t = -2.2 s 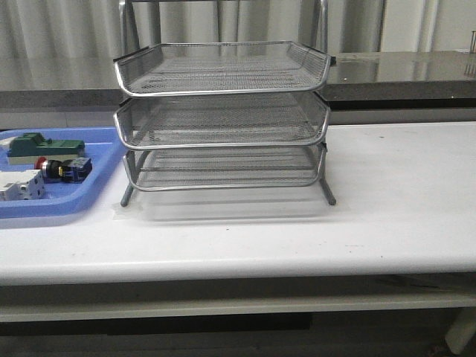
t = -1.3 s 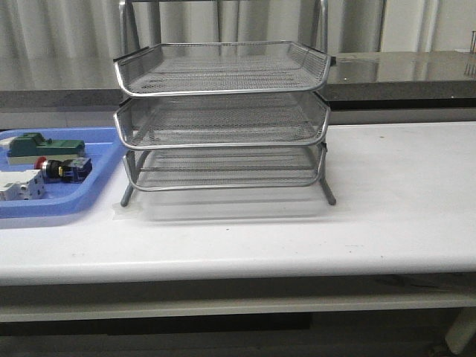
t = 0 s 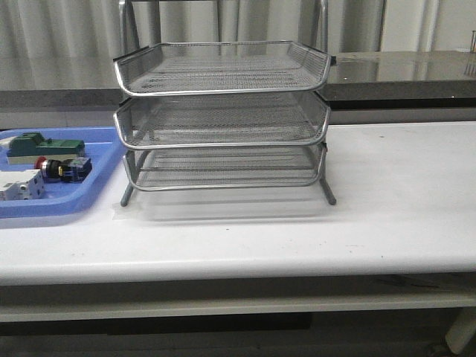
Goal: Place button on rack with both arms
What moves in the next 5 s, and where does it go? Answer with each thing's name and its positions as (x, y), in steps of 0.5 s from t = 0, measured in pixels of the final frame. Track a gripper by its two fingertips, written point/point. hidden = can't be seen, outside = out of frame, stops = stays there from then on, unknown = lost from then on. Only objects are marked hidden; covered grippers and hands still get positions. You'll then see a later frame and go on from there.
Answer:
middle silver mesh tray: (222, 119) (222, 119) (222, 119) (222, 119) (222, 119) (221, 119) (221, 119) (220, 128) (219, 144) (219, 150) (219, 151)
robot's right gripper: outside outside (436, 104)/(468, 131) (362, 94)/(381, 120) (329, 107)/(345, 130) (301, 117)/(316, 139) (298, 132)/(303, 139) (301, 156)/(305, 163) (325, 189)/(330, 197) (326, 192)/(346, 218) (345, 178)/(377, 209)

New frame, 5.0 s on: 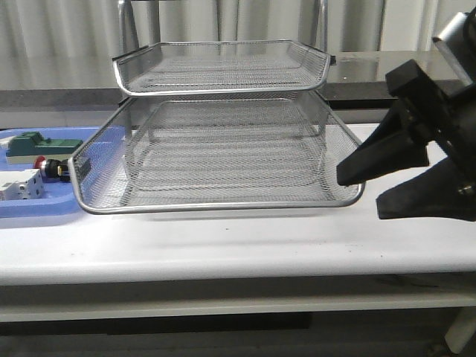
robot's right gripper: (345, 178)/(377, 209) (452, 167)/outside outside outside outside stops

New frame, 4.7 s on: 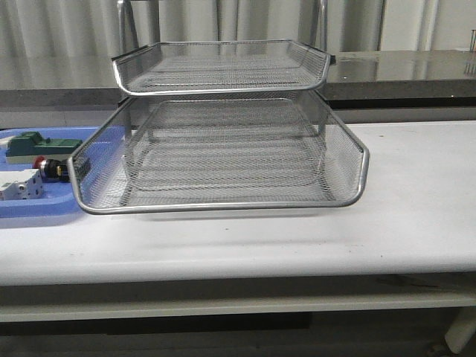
red-capped push button: (63, 169) (63, 169) (63, 169) (63, 169) (63, 169) (63, 169) (63, 169) (61, 169) (53, 137) (41, 76) (39, 1)
robot's left gripper: outside outside outside/(11, 80) (31, 104)/(49, 122) (51, 128)/(64, 146) (56, 145)/(68, 163) (58, 147)/(70, 165) (62, 169)/(71, 182) (60, 172)/(66, 181) (44, 77)/(55, 83) outside

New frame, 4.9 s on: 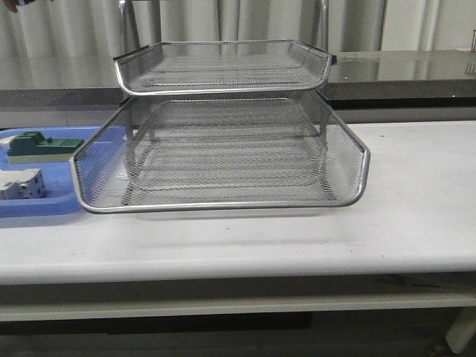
red-capped push button: (31, 1) (68, 0) (182, 40) (200, 106) (210, 144) (213, 161) stops
robot's left gripper: outside outside (191, 43)/(204, 48) (215, 120)/(228, 128) (222, 136)/(237, 146) (220, 134)/(244, 149) (199, 57)/(227, 62) (60, 14)/(89, 14) outside outside outside

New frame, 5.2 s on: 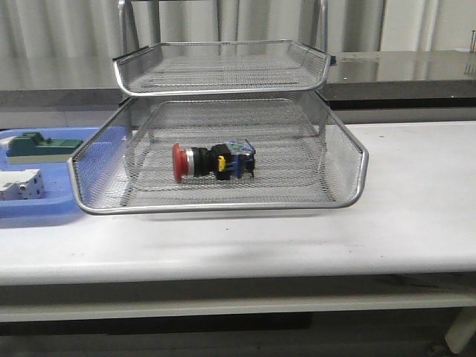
middle silver mesh tray: (219, 151) (219, 151) (219, 151) (219, 151) (219, 151) (219, 151) (220, 146) (222, 132) (222, 119) stops
red-capped push button: (213, 161) (213, 161) (213, 161) (213, 161) (213, 161) (213, 161) (215, 153) (218, 135) (219, 119) stops
robot's right gripper: outside outside outside (437, 182)/(437, 182) (299, 227)/(299, 227) (237, 256)/(237, 256) (246, 248)/(246, 248) (251, 194)/(251, 194) (252, 166)/(252, 166) (262, 168)/(262, 168) (297, 110)/(297, 110)

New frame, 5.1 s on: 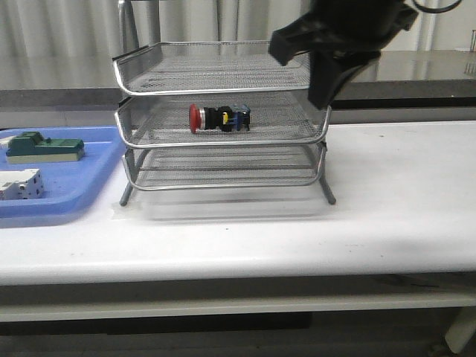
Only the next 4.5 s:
robot's right gripper: (317, 101)/(317, 101) outside outside outside outside outside outside outside outside outside

